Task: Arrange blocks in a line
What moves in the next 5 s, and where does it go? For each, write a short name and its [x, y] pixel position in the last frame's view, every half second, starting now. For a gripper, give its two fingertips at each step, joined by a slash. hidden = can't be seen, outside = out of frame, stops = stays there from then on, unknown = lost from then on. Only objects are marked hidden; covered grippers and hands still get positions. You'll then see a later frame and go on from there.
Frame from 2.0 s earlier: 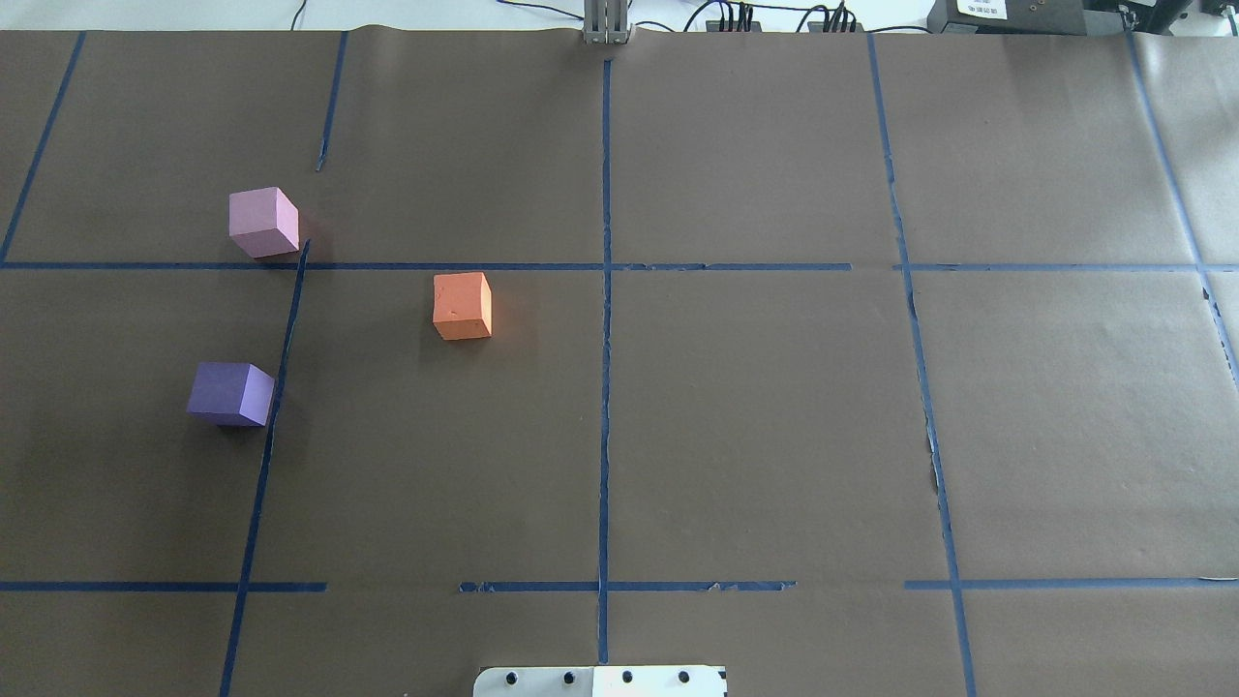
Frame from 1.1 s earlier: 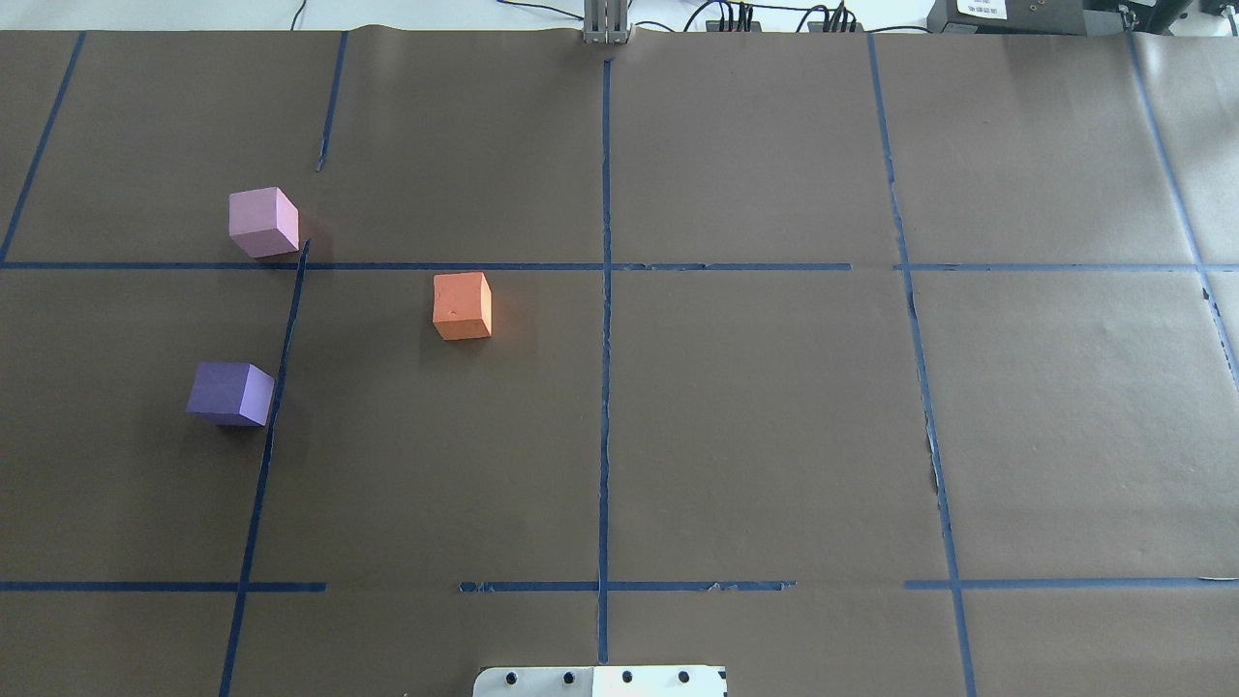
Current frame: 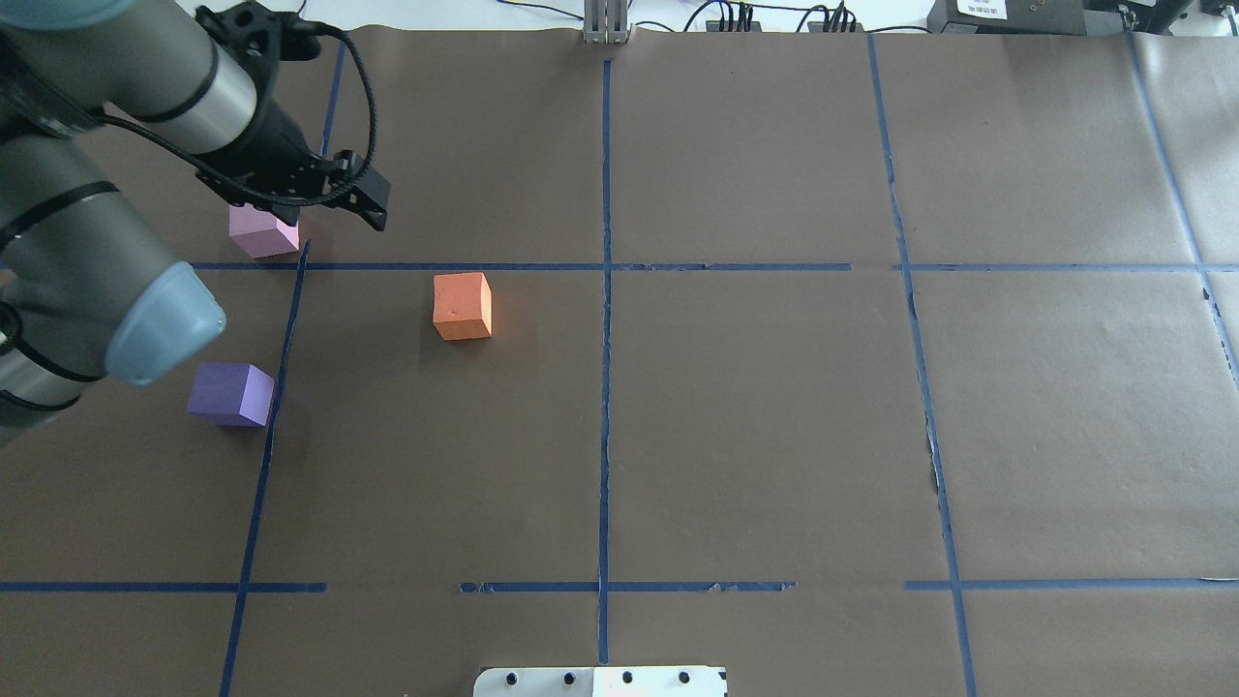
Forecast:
orange block: [463, 306] [463, 306] [463, 306] [463, 305] [463, 305] [454, 301] [393, 283] [328, 293] [263, 302] [241, 307] [243, 309]
robot's left gripper: [298, 218]/[378, 223] [384, 260]/[458, 261] [408, 277]/[480, 276] [419, 301]/[488, 298] [428, 309]/[496, 305] [441, 300]/[482, 297] [371, 280]/[418, 277] [249, 292]/[294, 291] [221, 307]/[263, 306] stops

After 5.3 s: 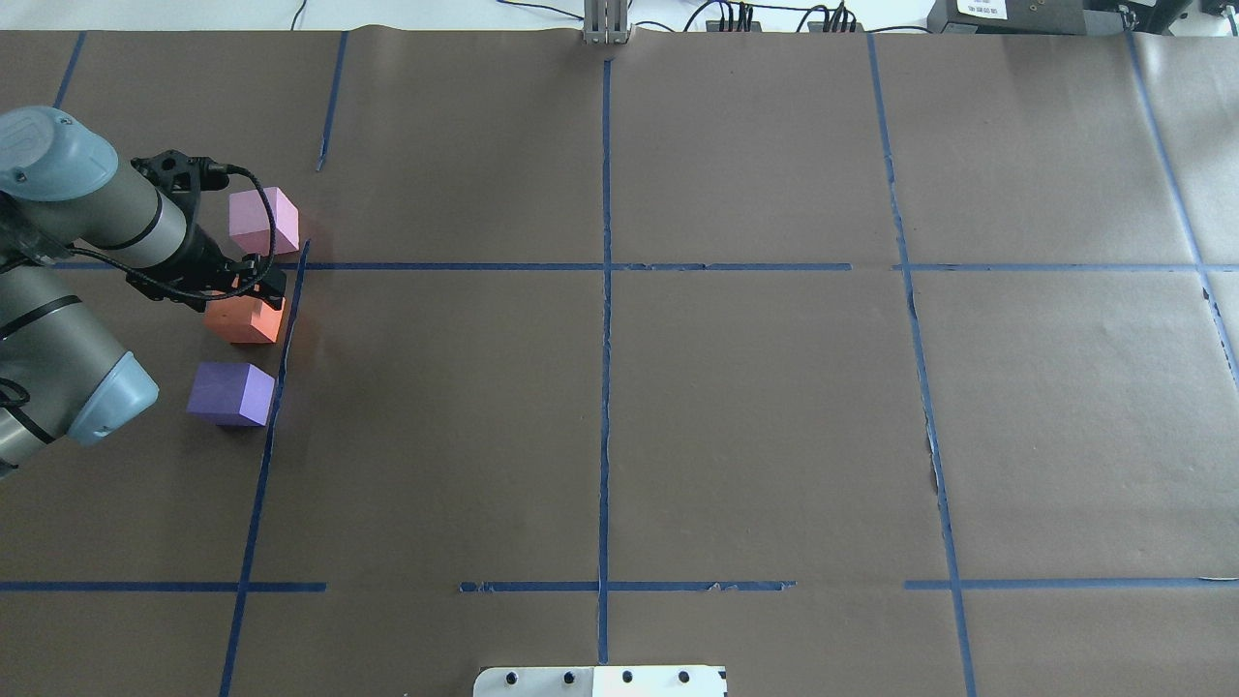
robot's left gripper: [207, 306]/[275, 305] [171, 238]/[243, 241] [8, 140]/[89, 161] outside outside outside stops

